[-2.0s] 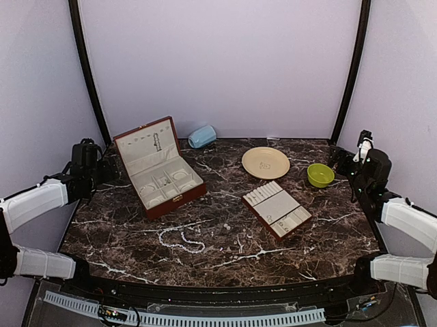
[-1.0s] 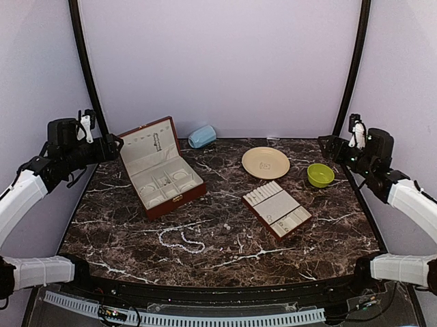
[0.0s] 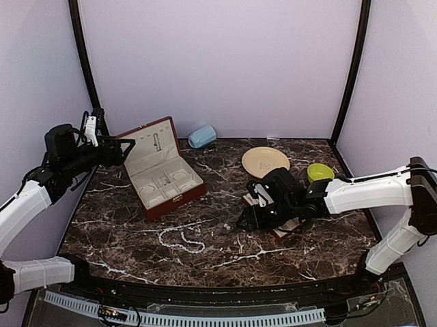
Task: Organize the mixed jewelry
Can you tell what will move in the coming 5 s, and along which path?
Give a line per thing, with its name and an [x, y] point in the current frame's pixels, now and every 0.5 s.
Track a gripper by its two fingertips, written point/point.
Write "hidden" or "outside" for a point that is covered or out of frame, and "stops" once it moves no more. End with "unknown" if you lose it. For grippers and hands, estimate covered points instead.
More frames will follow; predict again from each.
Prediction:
small earring: [240, 245] [240, 245] [240, 245] [240, 245] [240, 245] [249, 222] [280, 207] [279, 213] [276, 215] stops
robot's right gripper: [237, 225]/[251, 224] [235, 238]/[244, 237] [235, 241]/[240, 239] [234, 241]/[237, 240] [234, 240]/[235, 240] [244, 212]/[244, 212] [285, 193]/[285, 193] [285, 201]/[285, 201] [283, 203]/[283, 203] [280, 206]/[280, 206] [272, 208]/[279, 205]

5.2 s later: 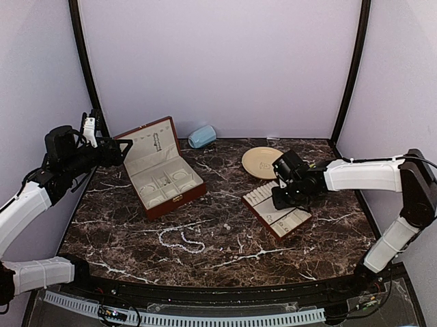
robot's left gripper: [112, 140]/[132, 142] [112, 140]/[132, 142] [112, 140]/[132, 142] [112, 140]/[132, 142] [112, 140]/[132, 142] [112, 140]/[132, 142] [112, 139]/[132, 142] [112, 139]/[132, 142] [112, 139]/[131, 142] [120, 141]/[136, 143] [196, 169]/[212, 174]

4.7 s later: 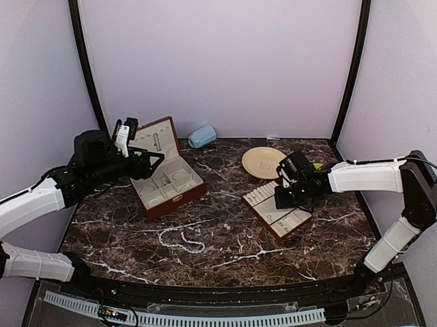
small earring: [277, 209] [274, 204] [274, 204] [273, 204] [273, 204] [272, 204] [272, 203] [267, 198] [262, 175] stops
robot's left gripper: [148, 152]/[164, 157] [220, 178]/[235, 183] [251, 191]/[262, 194] [261, 194]/[268, 196] [264, 199]/[270, 201] [267, 201]/[270, 202] [269, 202]/[269, 202] [265, 200]/[265, 200] [258, 178]/[259, 178] [260, 173]/[260, 173] [261, 174]/[262, 174]
robot's right gripper: [278, 202]/[278, 202] [274, 196]/[274, 196] [272, 197]/[272, 197] [271, 197]/[271, 197] [271, 197]/[271, 197] [271, 197]/[271, 197] [271, 198]/[271, 198] [273, 191]/[281, 192] [270, 184]/[278, 189] [269, 170]/[269, 175] [265, 172]/[265, 176]

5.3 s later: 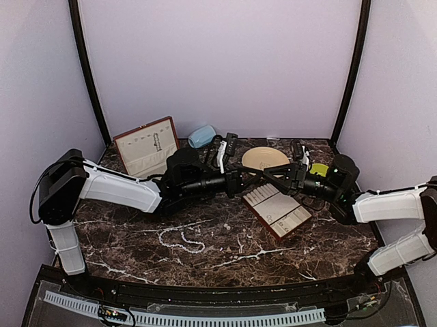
small earring: [263, 172] [263, 172] [264, 172] [265, 170] [270, 178] [273, 197] [273, 206] [272, 209] stops
robot's left gripper: [262, 174]/[262, 174] [262, 174]/[263, 175] [263, 174]/[263, 174] [260, 173]/[264, 177] [238, 175]/[243, 178] [210, 179]/[216, 181] [200, 182]/[207, 184] [195, 184]/[202, 185] stops
robot's right gripper: [264, 172]/[263, 176] [264, 171]/[264, 173] [265, 170]/[264, 171] [266, 169]/[266, 171] [273, 177]/[273, 178] [276, 197]/[277, 198] [276, 209]/[278, 209] [275, 208]/[277, 208] stops

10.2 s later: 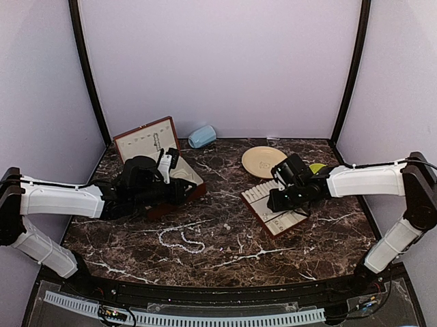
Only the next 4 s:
robot's left gripper: [188, 184]/[195, 186] [188, 185]/[195, 186] [187, 184]/[195, 186] [187, 184]/[194, 185] [179, 181]/[189, 182] [152, 159]/[169, 160] [121, 151]/[138, 150] [115, 148]/[133, 148] [116, 149]/[134, 149]
robot's right gripper: [268, 205]/[276, 204] [271, 209]/[274, 209] [270, 211]/[272, 211] [270, 211]/[272, 211] [268, 206]/[274, 206] [264, 202]/[270, 201] [245, 221]/[252, 218] [243, 225]/[250, 223] [244, 227]/[249, 226]

